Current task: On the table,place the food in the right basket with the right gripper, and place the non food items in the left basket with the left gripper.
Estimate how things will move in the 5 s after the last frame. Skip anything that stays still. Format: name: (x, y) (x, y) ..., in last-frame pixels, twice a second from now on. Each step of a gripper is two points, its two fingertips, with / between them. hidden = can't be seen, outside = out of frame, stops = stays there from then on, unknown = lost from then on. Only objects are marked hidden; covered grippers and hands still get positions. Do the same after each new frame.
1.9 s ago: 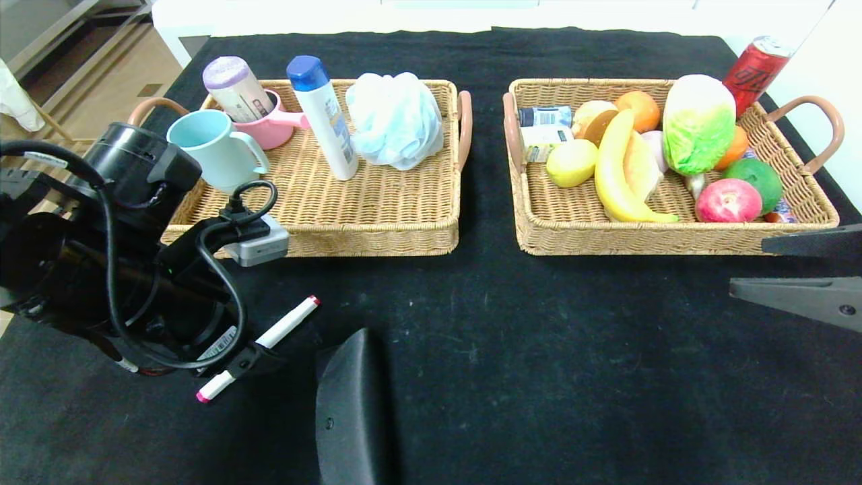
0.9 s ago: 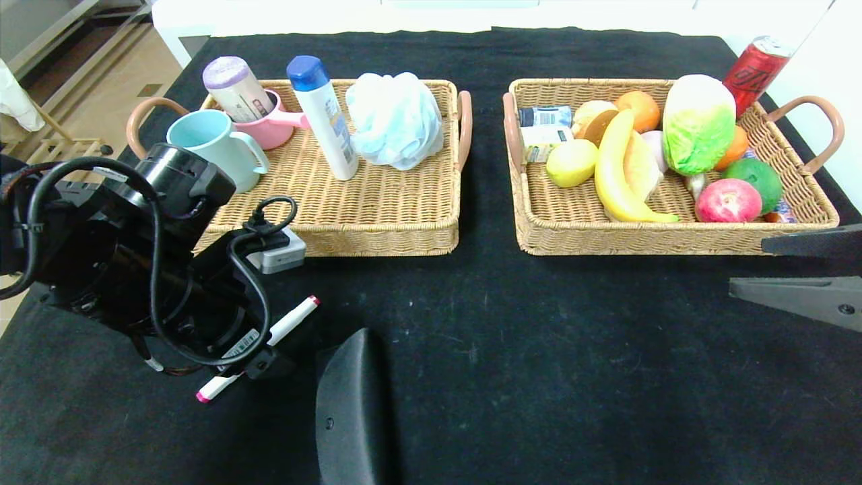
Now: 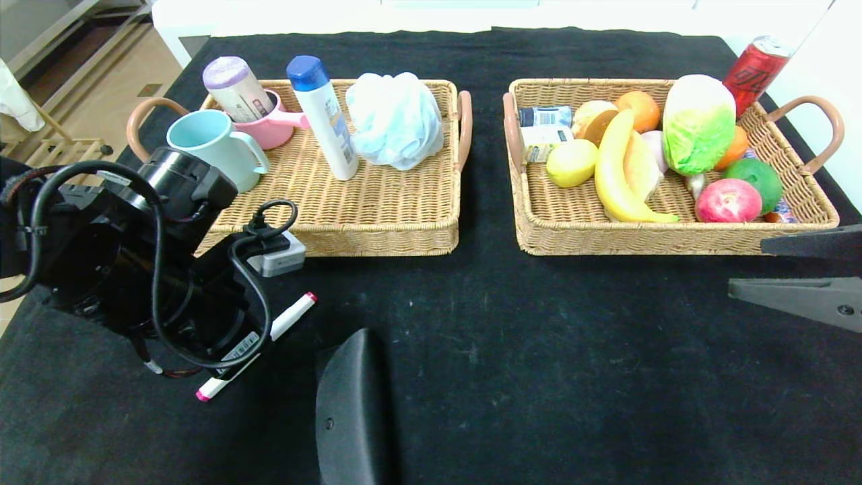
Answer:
white marker with pink ends: (257, 346) (254, 346) (254, 307) (255, 264) (263, 217) (288, 169) (298, 171) (308, 172) (315, 174) stops
left gripper: (261, 353)/(248, 342) (260, 352)/(245, 341) (264, 310)/(246, 300) (268, 265)/(247, 256) (277, 216)/(255, 208) (299, 165)/(276, 157) (305, 155)/(282, 142) (312, 146)/(289, 126) (319, 147)/(295, 122) (327, 181)/(302, 153) (344, 234)/(302, 213)

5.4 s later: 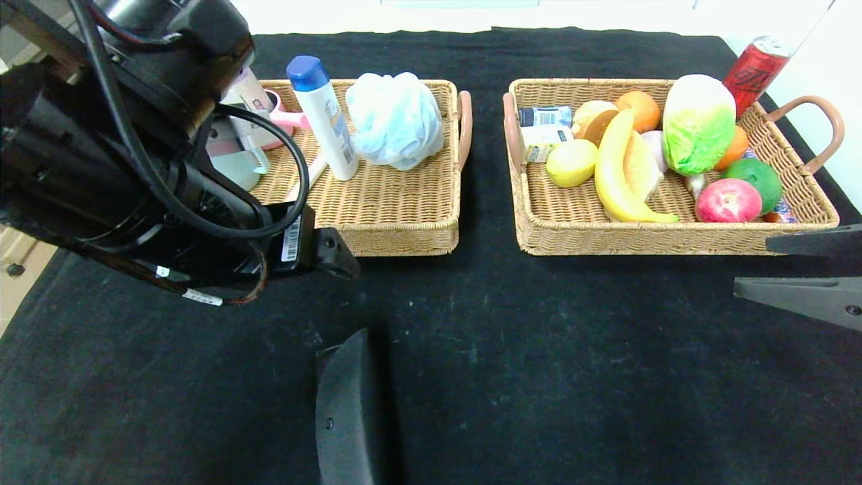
black glasses case: (350, 415) (350, 415) (350, 415) (350, 415) (350, 415) (349, 415) (345, 416) (339, 408) (323, 366) (308, 325) (283, 239)
left gripper: (358, 276)/(303, 261) (377, 329)/(310, 320) (389, 376)/(310, 372) (401, 400)/(311, 400) (401, 410)/(311, 411) (396, 412)/(313, 414) (373, 411)/(317, 415) (367, 402)/(311, 406) (351, 360)/(294, 362) (335, 317)/(278, 317) (307, 238)/(258, 232)

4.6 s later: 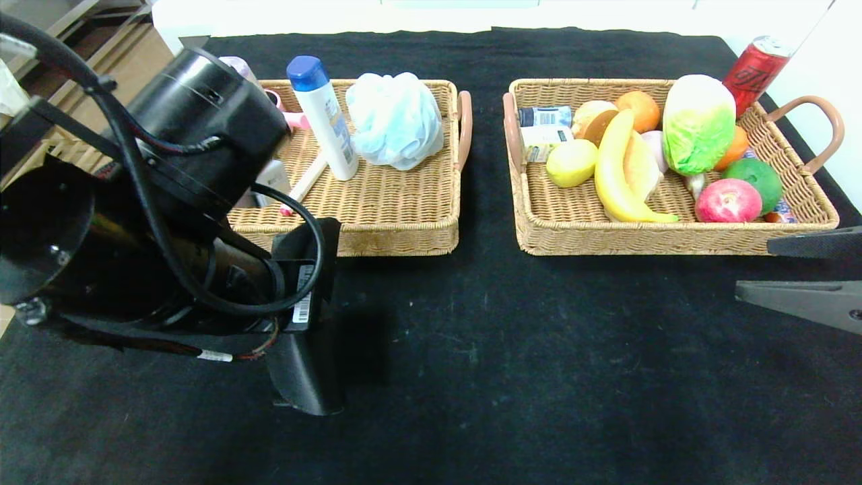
black glasses case: (304, 317) (278, 219) (251, 122) (266, 134) (287, 159) (304, 159) stops
left gripper: (331, 309)/(275, 309) (301, 220)/(254, 213) (271, 132)/(233, 118) (271, 123)/(244, 106) (277, 125)/(257, 107) (282, 124)/(257, 103) (292, 183)/(274, 170) (299, 230)/(288, 224) outside outside outside

